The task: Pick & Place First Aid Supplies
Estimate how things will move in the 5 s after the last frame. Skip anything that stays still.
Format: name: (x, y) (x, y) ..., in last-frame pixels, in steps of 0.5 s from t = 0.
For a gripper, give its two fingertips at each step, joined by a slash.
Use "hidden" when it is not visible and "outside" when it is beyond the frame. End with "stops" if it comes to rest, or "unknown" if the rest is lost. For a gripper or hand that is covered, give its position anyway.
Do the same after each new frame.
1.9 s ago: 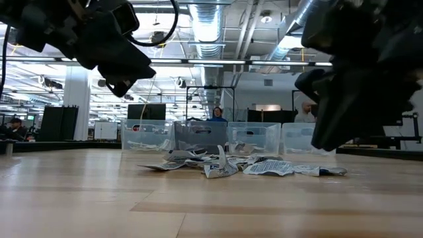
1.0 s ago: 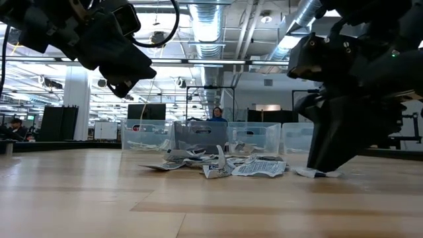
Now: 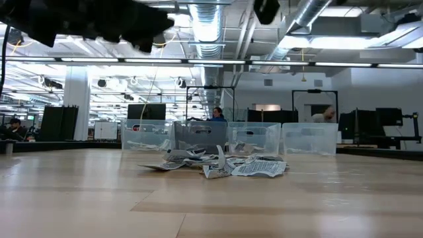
robot's left gripper: (173, 22)/(167, 15) outside outside (189, 34)/(191, 31) (193, 50)/(194, 44) (215, 49)/(216, 42) (215, 50)/(216, 43) (216, 49)/(216, 43) (217, 47)/(218, 40) (217, 45)/(217, 44) (213, 58)/(213, 58)
robot's right gripper: outside outside outside (215, 24)/(215, 25) (223, 52)/(223, 52) (222, 54)/(222, 54) (223, 51)/(223, 51) (223, 53)/(223, 53) (220, 46)/(221, 46) (220, 48)/(221, 48) (227, 67)/(233, 67)

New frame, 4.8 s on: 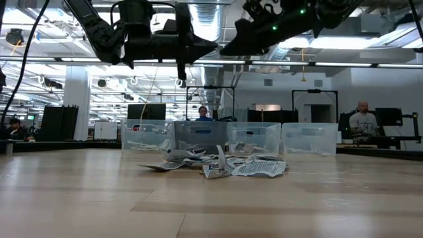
wrapped yellowish bandage: (238, 159) (238, 159) (238, 159) (238, 159) (238, 159) (238, 159) (238, 159) (238, 159) (238, 159) (231, 149) (206, 115)
white and brown packet: (266, 159) (266, 159) (266, 159) (266, 159) (266, 159) (266, 159) (266, 159) (266, 159) (266, 159) (274, 160) (276, 160)
robot's left gripper: (217, 46)/(217, 46) (198, 91)/(199, 90) (200, 90)/(203, 87) (211, 95)/(213, 90) (215, 86)/(214, 78) (195, 97)/(192, 88) (176, 120)/(173, 112) (177, 123)/(174, 116) (177, 123)/(174, 116) (177, 123)/(174, 116) (183, 116)/(180, 109)
robot's right gripper: (221, 54)/(225, 55) (231, 76)/(238, 76) (230, 75)/(237, 75) (224, 70)/(231, 72) (232, 69)/(236, 76) (242, 54)/(244, 65) (239, 64)/(240, 70) (235, 124)/(235, 123) (238, 158)/(237, 154) (243, 153)/(243, 153) (217, 113)/(217, 113)

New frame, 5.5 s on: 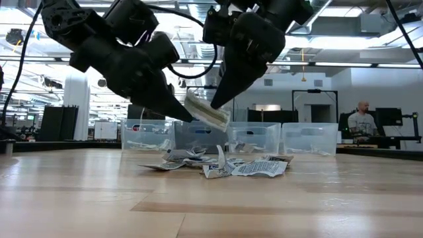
wrapped yellowish bandage: (207, 111) (204, 109) (201, 107) (198, 104) (196, 97) (198, 98) (203, 100) (195, 121) (180, 155) (175, 156) (170, 157)
robot's left gripper: (191, 117)/(189, 115) (192, 116)/(189, 114) (190, 111)/(185, 107) (190, 108)/(185, 104) (195, 109)/(193, 106) (197, 107)/(196, 102) (198, 104)/(197, 99) (202, 90)/(200, 84) (200, 91)/(199, 89) (167, 141)/(165, 140) (142, 161)/(132, 162)
robot's right gripper: (214, 107)/(214, 107) (218, 109)/(218, 109) (214, 108)/(214, 108) (205, 104)/(205, 104) (201, 98)/(201, 98) (211, 105)/(211, 105) (216, 105)/(216, 105) stops

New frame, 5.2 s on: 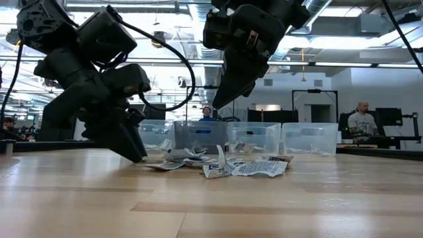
wrapped yellowish bandage: (168, 157) (169, 143) (174, 67) (161, 93) (159, 117) (159, 143) stops
wrapped green bandage: (205, 155) (205, 155) (205, 155) (205, 155) (205, 155) (205, 155) (205, 155) (206, 155) (207, 155) (205, 151) (195, 130)
robot's left gripper: (137, 164)/(131, 165) (149, 149)/(148, 149) (168, 75)/(168, 75) (157, 97)/(157, 97) (155, 116)/(157, 115) (161, 109)/(164, 107) (164, 80)/(163, 74) (156, 80)/(153, 73) stops
robot's right gripper: (216, 106)/(216, 106) (217, 110)/(217, 110) (220, 97)/(220, 97) (215, 92)/(215, 92) (221, 97)/(221, 97) (215, 92)/(215, 92) (195, 117)/(195, 117) (195, 138)/(197, 138) (206, 147)/(210, 146) (213, 167)/(214, 166) (195, 133)/(196, 133)

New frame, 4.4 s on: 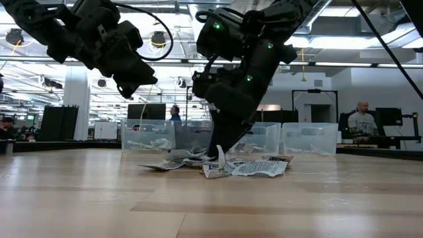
wrapped green bandage: (208, 155) (197, 134) (186, 108) (174, 84) (168, 79) (169, 83) (170, 86) (162, 92) (149, 99) (141, 139) (141, 143)
robot's left gripper: (156, 80)/(153, 73) (156, 80)/(153, 73) (156, 85)/(157, 75) (156, 84)/(157, 74) (160, 77)/(161, 67) (161, 72)/(161, 71) (162, 73)/(162, 73) (163, 89)/(163, 88) (152, 97)/(153, 96) (156, 93)/(157, 89) (156, 66)/(155, 61)
robot's right gripper: (212, 166)/(214, 165) (205, 148)/(205, 148) (183, 95)/(183, 95) (176, 82)/(176, 82) (171, 77)/(171, 77) (171, 78)/(171, 78) (177, 86)/(184, 89) (201, 107)/(211, 109) (206, 114)/(214, 114) (204, 112)/(212, 113) (213, 104)/(220, 102)

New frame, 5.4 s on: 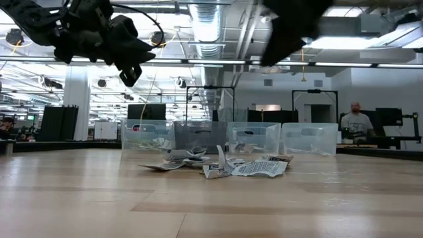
white and brown packet: (276, 160) (275, 160) (273, 160) (272, 160) (262, 118) (244, 76) (225, 33) (218, 13) (220, 8) (234, 54) (249, 94)
robot's left gripper: (154, 56)/(151, 49) (157, 64)/(155, 58) (157, 75)/(155, 69) (158, 76)/(156, 70) (159, 76)/(157, 69) (162, 70)/(159, 63) (171, 38)/(168, 32) (173, 32)/(170, 26) (177, 44)/(176, 40) (174, 61)/(175, 58) (174, 87)/(175, 85)
robot's right gripper: (260, 68)/(265, 68) (275, 85)/(281, 90) (273, 147)/(276, 148) (278, 167)/(279, 166) (263, 117)/(263, 117) (227, 21)/(227, 22) (219, 3)/(219, 4) outside outside (230, 43)/(230, 43) (249, 89)/(249, 89)

